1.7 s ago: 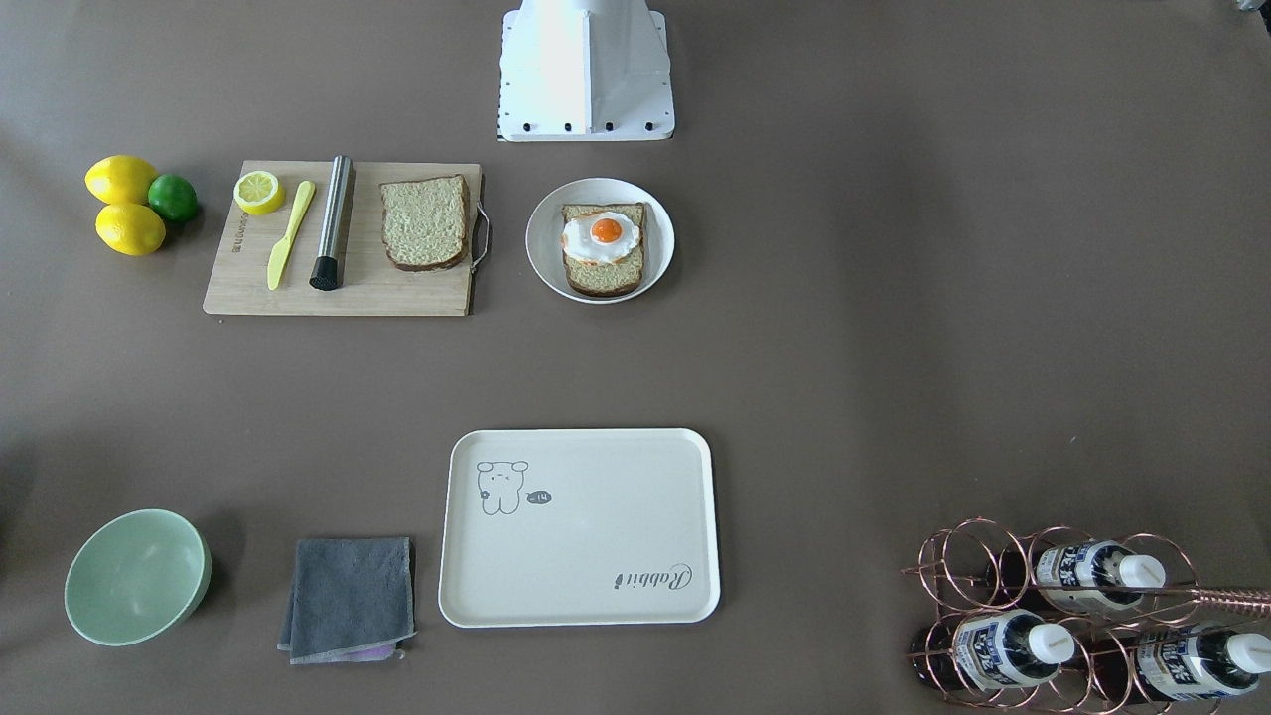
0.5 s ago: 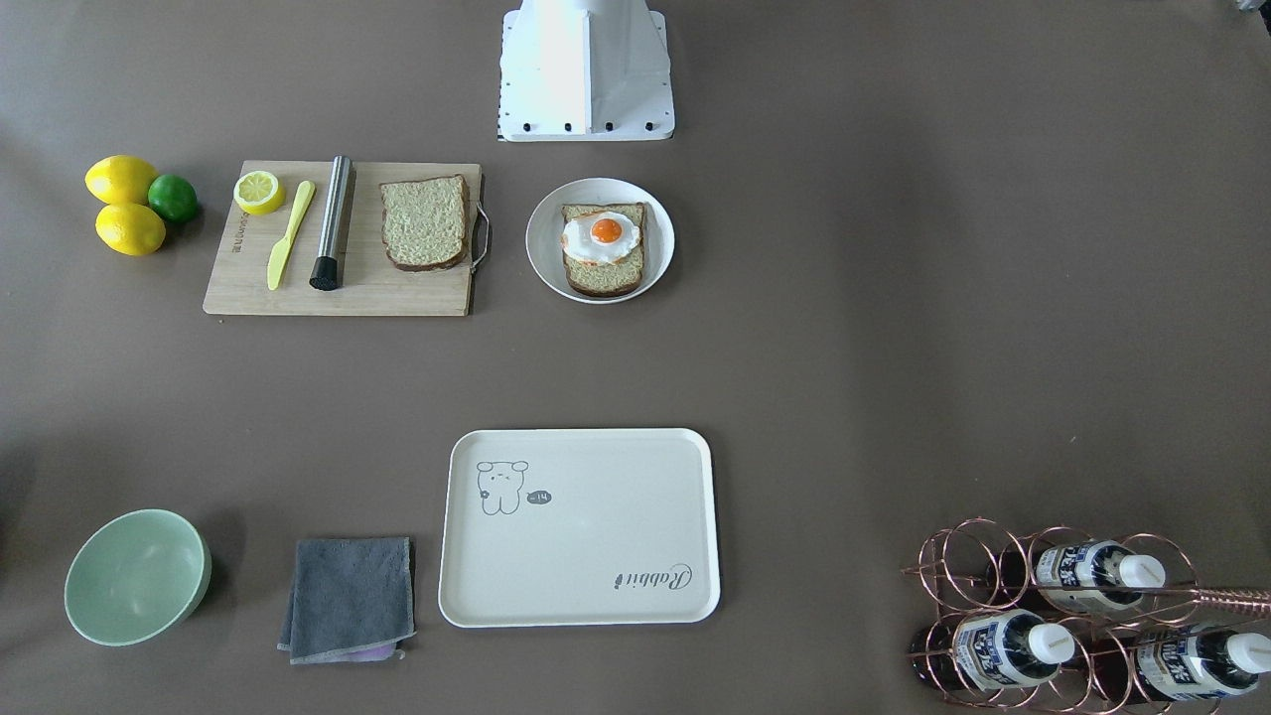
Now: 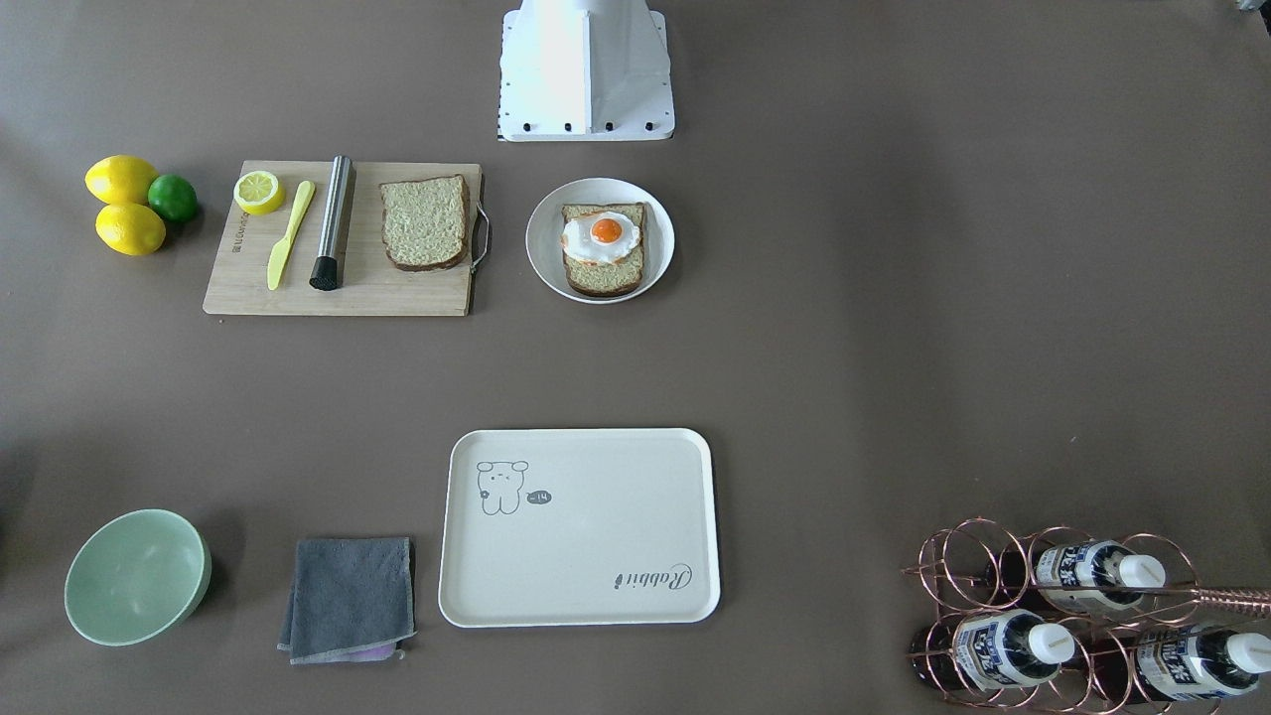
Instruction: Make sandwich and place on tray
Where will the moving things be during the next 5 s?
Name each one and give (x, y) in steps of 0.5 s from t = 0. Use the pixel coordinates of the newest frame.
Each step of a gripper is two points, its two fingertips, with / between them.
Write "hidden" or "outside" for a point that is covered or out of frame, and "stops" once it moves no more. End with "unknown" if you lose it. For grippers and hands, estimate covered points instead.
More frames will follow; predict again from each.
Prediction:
robot's right gripper: outside outside outside outside outside outside outside outside outside outside (82, 316)/outside

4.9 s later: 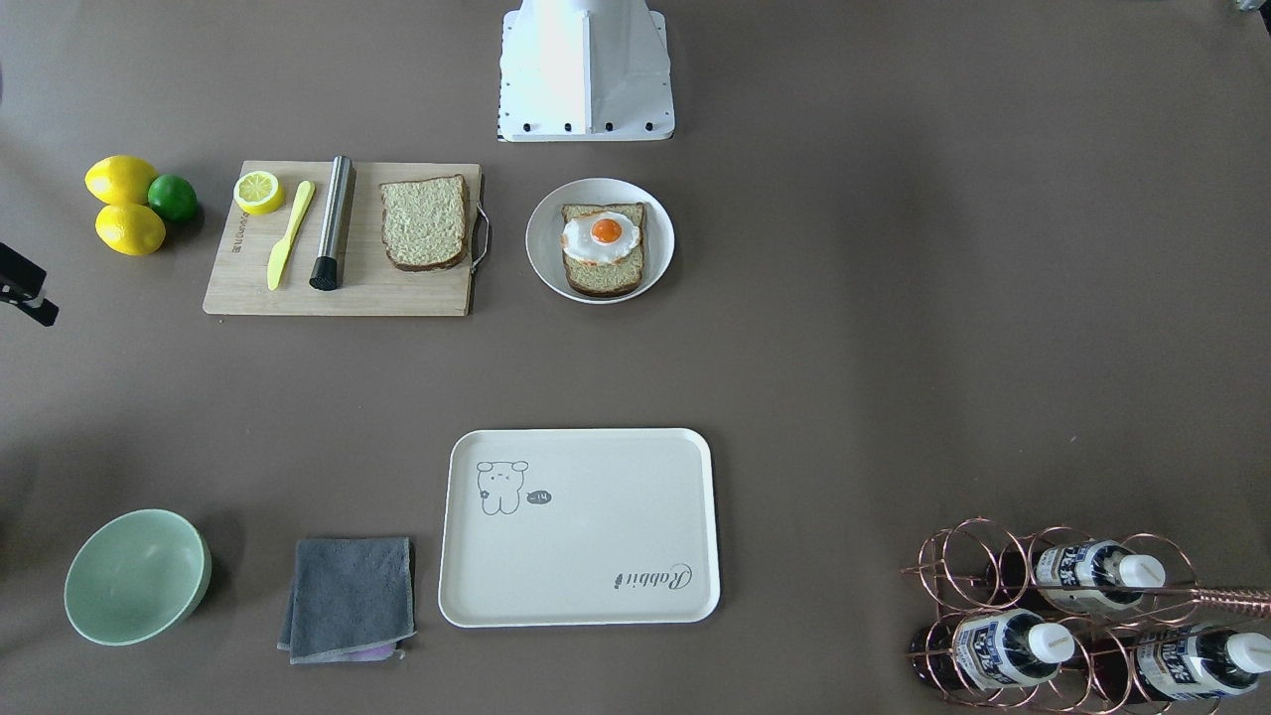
plain bread slice: (423, 222) (423, 222) (423, 222) (423, 222) (423, 222) (423, 222) (423, 222) (423, 222) (423, 221) (421, 215) (429, 197)
robot's right gripper: (43, 319)/outside (256, 295)/(177, 309) (381, 247)/(310, 259) (427, 216)/(360, 228) (423, 211)/(358, 223) (426, 218)/(367, 230) (419, 224)/(374, 233) (414, 225)/(373, 233) (398, 230)/(392, 231) (390, 212)/(385, 213) (385, 196)/(383, 197)

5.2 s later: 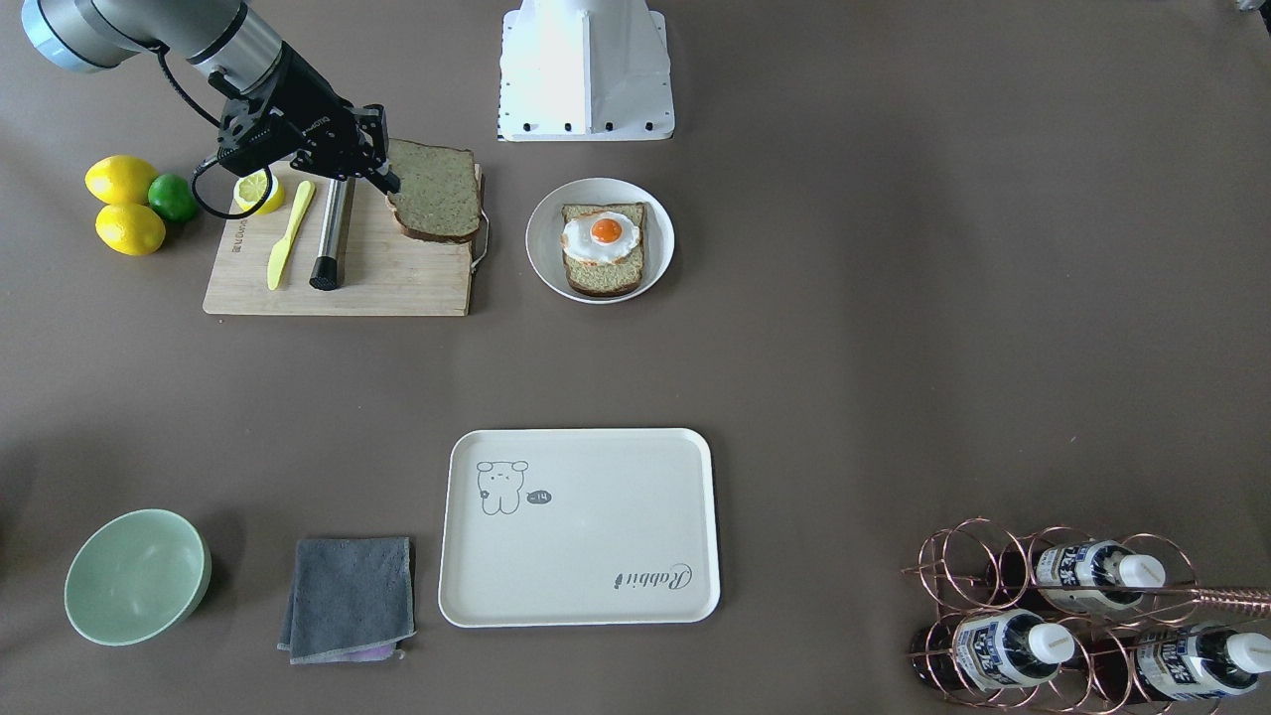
plain bread slice: (433, 191) (476, 218) (522, 219) (570, 208) (594, 209) (598, 222) (602, 233) stops
robot's right gripper: (396, 190)/(394, 191) (430, 219)/(429, 220) (502, 215)/(500, 217) (547, 200)/(546, 202) (565, 210)/(563, 211) (564, 223)/(563, 224) (569, 232)/(567, 233) (576, 234)/(574, 235) (575, 235)/(573, 236) (576, 237)/(562, 244) (587, 221)/(541, 244)

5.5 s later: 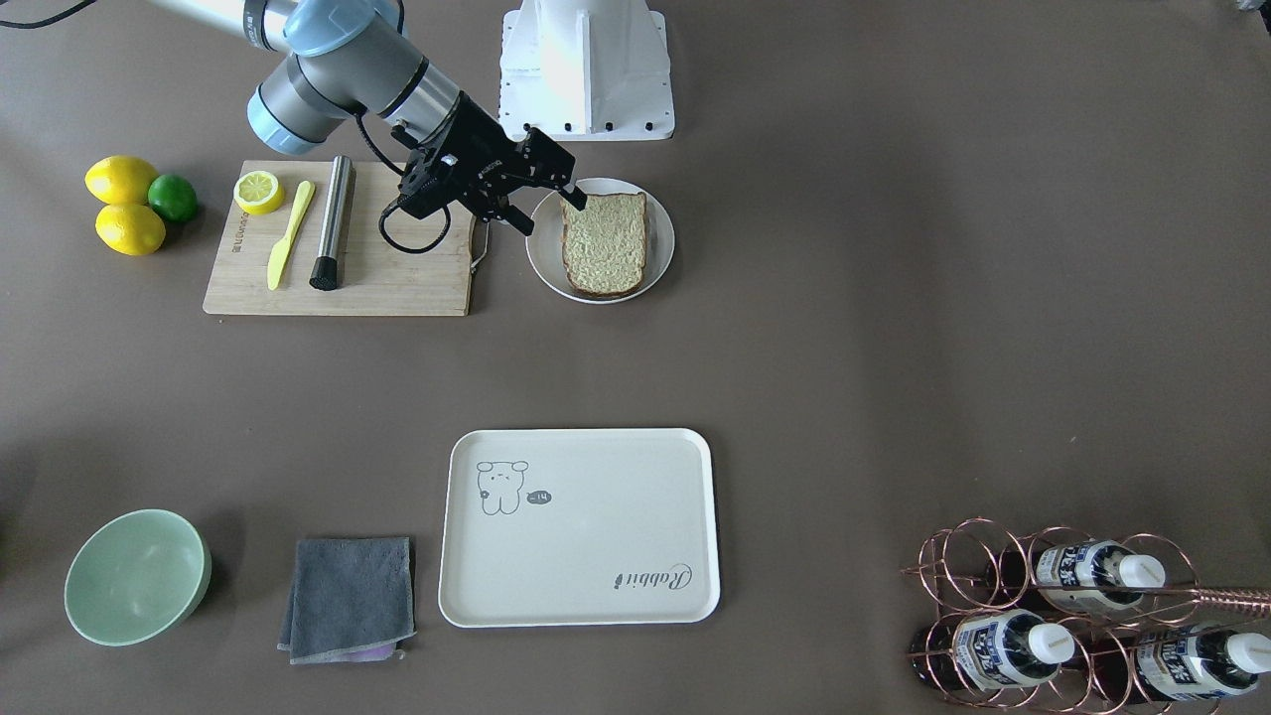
robot's left gripper: outside outside outside/(1264, 276) (1173, 320)/(1105, 311) (991, 312)/(925, 296) (825, 279)/(763, 258) (701, 245)/(644, 220) (682, 241)/(624, 217) (688, 253)/(630, 230) (693, 264)/(635, 244) (694, 264)/(637, 244)
robot's right gripper: (584, 206)/(535, 230) (523, 210)/(469, 227) (446, 221)/(392, 234) (317, 228)/(263, 239) (151, 218)/(95, 231) (31, 218)/outside outside outside outside outside outside

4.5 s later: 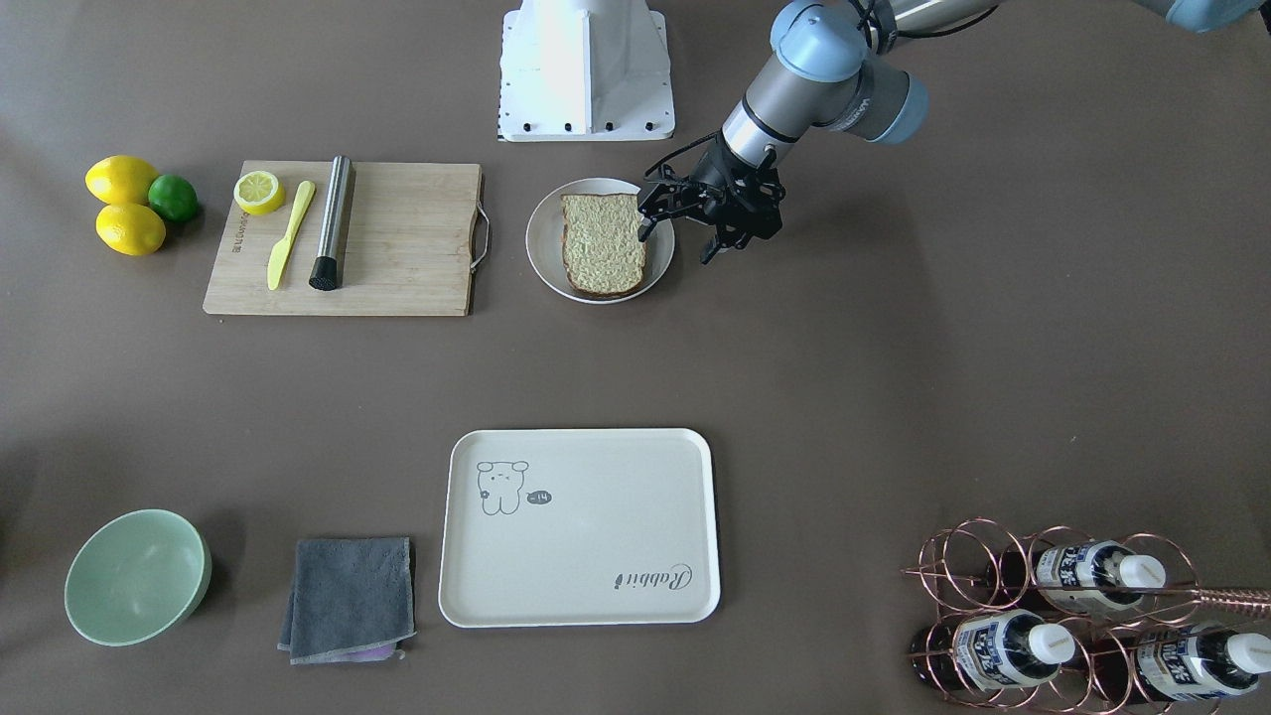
robot's left gripper: (693, 264)/(635, 244) (695, 264)/(637, 244) (687, 264)/(642, 247) (681, 257)/(640, 241) (673, 256)/(650, 247) (669, 251)/(646, 242) (669, 251)/(645, 242) (664, 250)/(651, 245) (663, 252)/(652, 248) stops

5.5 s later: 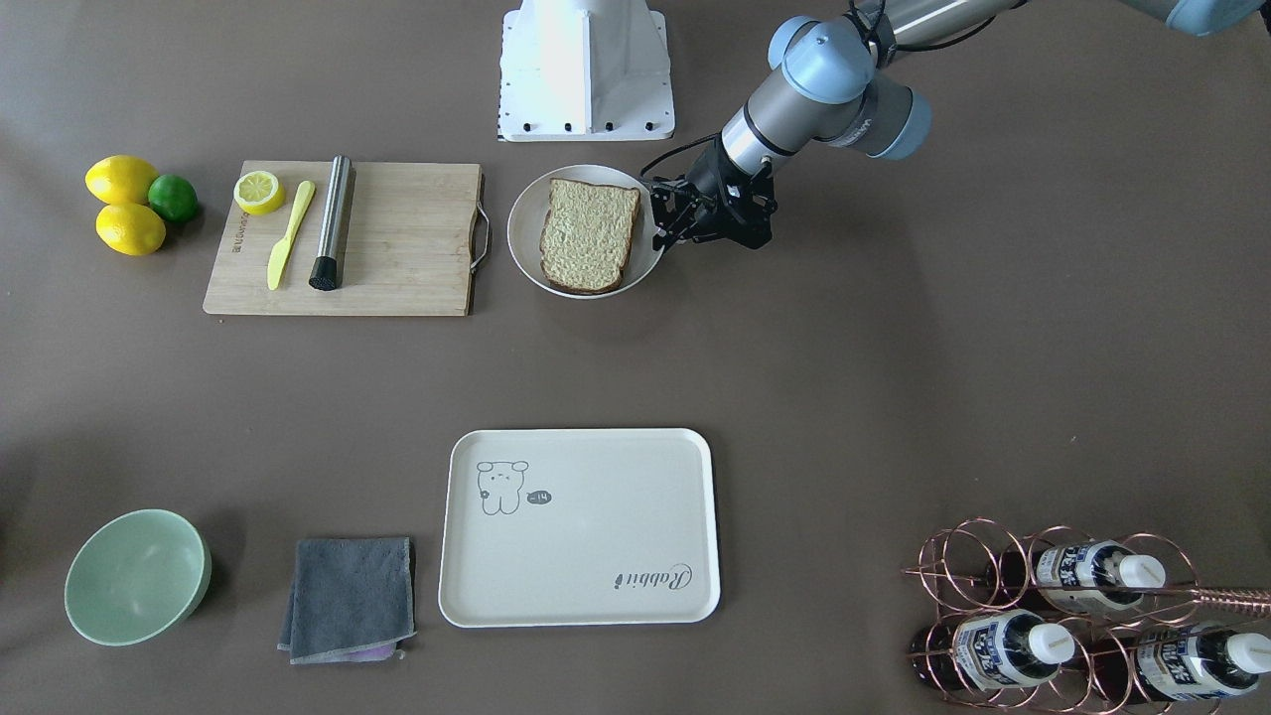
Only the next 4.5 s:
plain bread slice: (588, 234) (558, 274) (528, 315) (530, 406) (540, 470) (554, 506) (568, 542) stops
round white plate: (586, 232) (556, 270) (526, 307) (529, 396) (538, 461) (550, 500) (561, 538) (564, 540) stops
robot's left gripper: (652, 253)/(650, 252) (631, 267)/(629, 266) (600, 316)/(598, 315) (598, 397)/(595, 397) (639, 467)/(636, 467) (637, 503)/(635, 504) (638, 511)/(635, 512) (639, 508)/(636, 509) (641, 508)/(639, 508) (655, 504)/(638, 509)

